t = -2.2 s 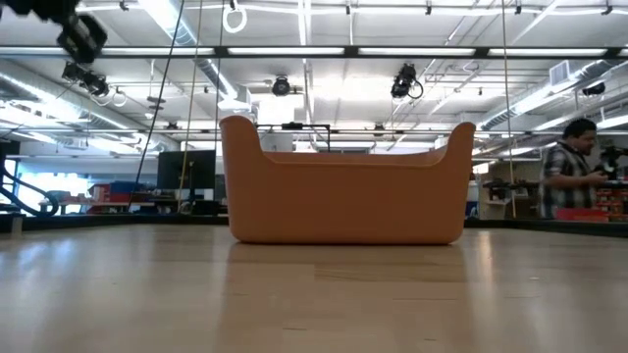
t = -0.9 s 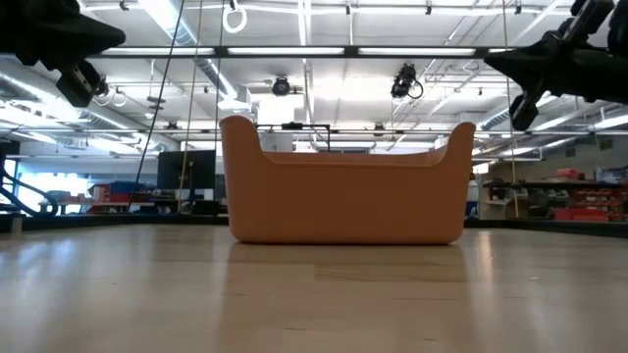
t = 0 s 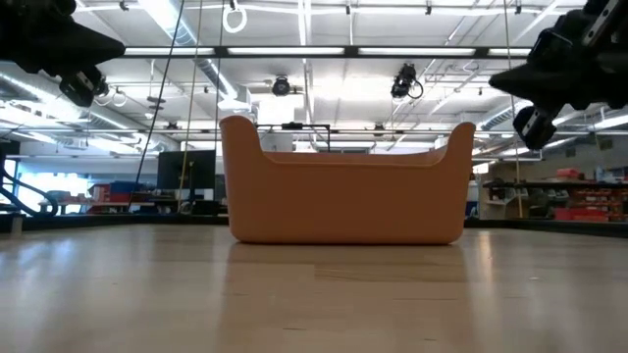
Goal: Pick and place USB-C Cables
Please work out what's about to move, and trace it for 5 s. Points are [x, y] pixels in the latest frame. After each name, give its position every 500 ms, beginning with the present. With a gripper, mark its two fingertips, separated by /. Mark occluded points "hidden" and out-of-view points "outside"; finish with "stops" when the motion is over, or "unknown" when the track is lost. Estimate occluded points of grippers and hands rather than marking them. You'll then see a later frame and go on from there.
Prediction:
robot's left gripper: [122, 49]/[122, 49] [122, 49]/[122, 49] [122, 49]/[122, 49] [121, 62]/[120, 62] [120, 78]/[119, 77] stops
robot's right gripper: [489, 82]/[489, 82] [480, 113]/[480, 113] outside [487, 45]/[486, 45] [478, 78]/[478, 78] [504, 67]/[502, 67] [505, 61]/[503, 61] outside outside outside outside

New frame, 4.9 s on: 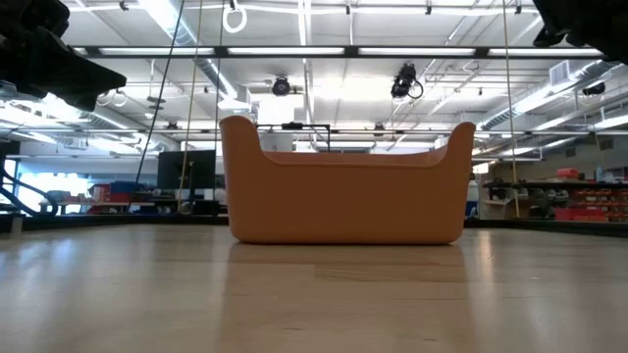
robot's right gripper: outside outside outside [495, 84]/[495, 85] stops

